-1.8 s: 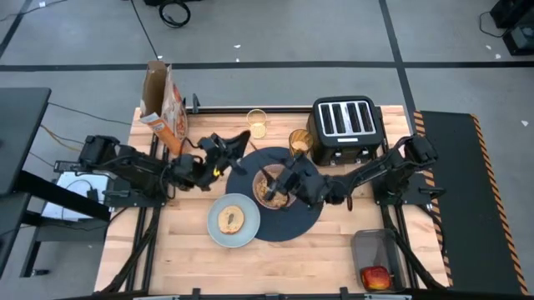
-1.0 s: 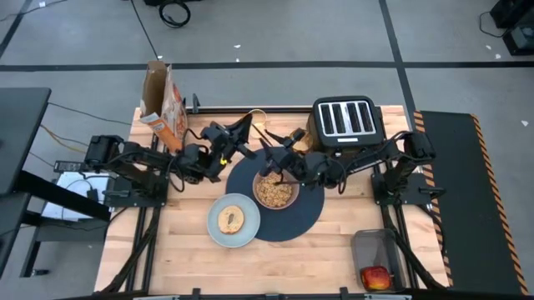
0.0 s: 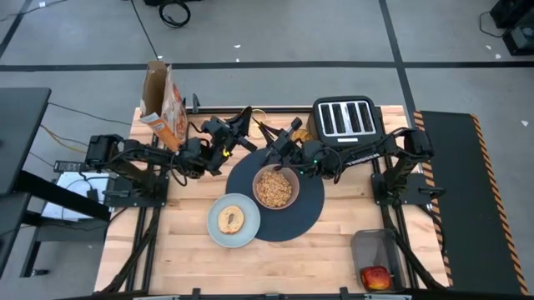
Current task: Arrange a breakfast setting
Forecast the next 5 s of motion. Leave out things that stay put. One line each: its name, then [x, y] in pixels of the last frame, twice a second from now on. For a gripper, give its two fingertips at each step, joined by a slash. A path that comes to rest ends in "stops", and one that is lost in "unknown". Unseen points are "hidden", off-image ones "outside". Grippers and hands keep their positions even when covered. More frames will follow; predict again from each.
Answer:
gold spoon: [259, 123] [261, 124] [279, 149] [307, 223] [304, 224] [322, 205] [317, 197] [312, 189] stops
left gripper: [249, 107]/[251, 109] [249, 112]/[258, 122] [222, 142]/[237, 157] [224, 208]/[228, 228] stops
right gripper: [259, 126]/[261, 123] [261, 127]/[263, 124] [282, 156]/[285, 154] [307, 223]/[310, 221] [308, 230]/[311, 228] [320, 211]/[324, 210] [315, 205]/[319, 204] [310, 198]/[314, 198] [310, 198]/[314, 198] [310, 197]/[318, 197] [323, 205]/[335, 204]

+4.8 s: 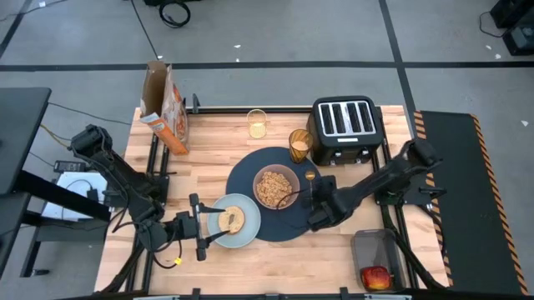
red apple: [375, 278] [375, 278] [375, 278] hidden hidden hidden hidden hidden hidden [276, 220] [245, 212]
left gripper: [226, 209]/[230, 230] [226, 209]/[230, 230] [226, 209]/[230, 230] [226, 209]/[230, 230] [226, 209]/[230, 230] [226, 209]/[230, 230] [227, 211]/[230, 231] [233, 218]/[234, 237] [243, 224]/[242, 242] [251, 226]/[250, 244] [245, 222]/[247, 243]
right gripper: [311, 196]/[322, 196] [340, 219]/[355, 217] [360, 245]/[381, 243] [364, 267]/[389, 269] [362, 272]/[388, 277] [362, 272]/[386, 279] [362, 270]/[385, 278] [352, 256]/[370, 267] [329, 241]/[338, 246] [271, 232]/[274, 209] [233, 230]/[237, 199]

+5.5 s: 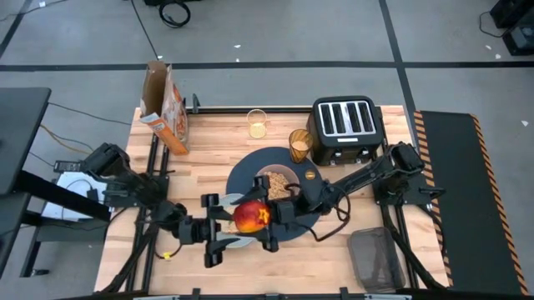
red apple: [251, 217] [256, 218] [257, 217] [257, 215] [257, 215] [256, 214] [256, 214] [256, 214] [256, 216] [252, 211] [245, 198]
left gripper: [239, 219]/[241, 238] [239, 211]/[241, 228] [245, 210]/[246, 225] [247, 210]/[247, 223] [249, 208]/[248, 221] [251, 206]/[249, 219] [251, 206]/[249, 218] [250, 206]/[249, 217] [250, 206]/[249, 216] [247, 202]/[246, 211] [240, 192]/[239, 198]
right gripper: [234, 234]/[232, 203] [240, 237]/[235, 206] [241, 235]/[236, 204] [241, 234]/[236, 203] [241, 233]/[236, 202] [240, 232]/[236, 201] [240, 232]/[235, 201] [239, 232]/[235, 200] [239, 233]/[234, 199] [238, 231]/[235, 195] [237, 224]/[241, 189]

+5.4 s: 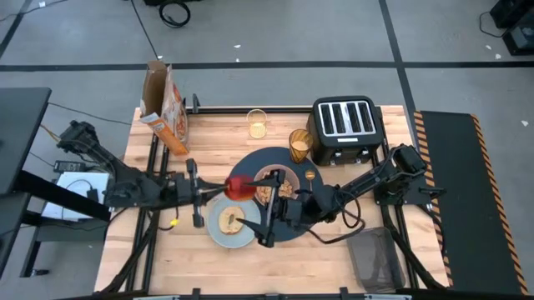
red apple: [239, 187] [240, 171] [244, 157] [248, 154] stops
left gripper: [234, 184]/[233, 188] [238, 166]/[237, 172] [245, 152]/[240, 166] [251, 150]/[243, 166] [253, 150]/[245, 165] [254, 150]/[245, 165] [254, 148]/[243, 168] [251, 148]/[238, 169] [248, 157]/[241, 176] [239, 159]/[240, 169] [214, 145]/[215, 154]
right gripper: [236, 219]/[245, 184] [244, 209]/[253, 181] [284, 216]/[291, 190] [305, 236]/[309, 211] [306, 245]/[308, 221] [303, 246]/[303, 223] [301, 246]/[301, 223] [296, 245]/[294, 222] [289, 227]/[285, 202] [301, 194]/[301, 171] [329, 170]/[336, 154]

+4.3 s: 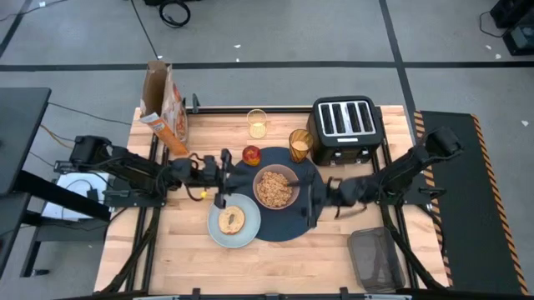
left gripper: [248, 171]/[249, 182] [225, 142]/[227, 150] [197, 151]/[198, 160] [205, 161]/[206, 169] [208, 161]/[210, 169] [208, 161]/[210, 168] [209, 166]/[210, 169] stops
right gripper: [288, 210]/[284, 184] [320, 170]/[328, 152] [342, 169]/[349, 156] [336, 173]/[338, 162] [336, 166]/[336, 161] [333, 163]/[333, 161] [332, 166]/[332, 164] stops

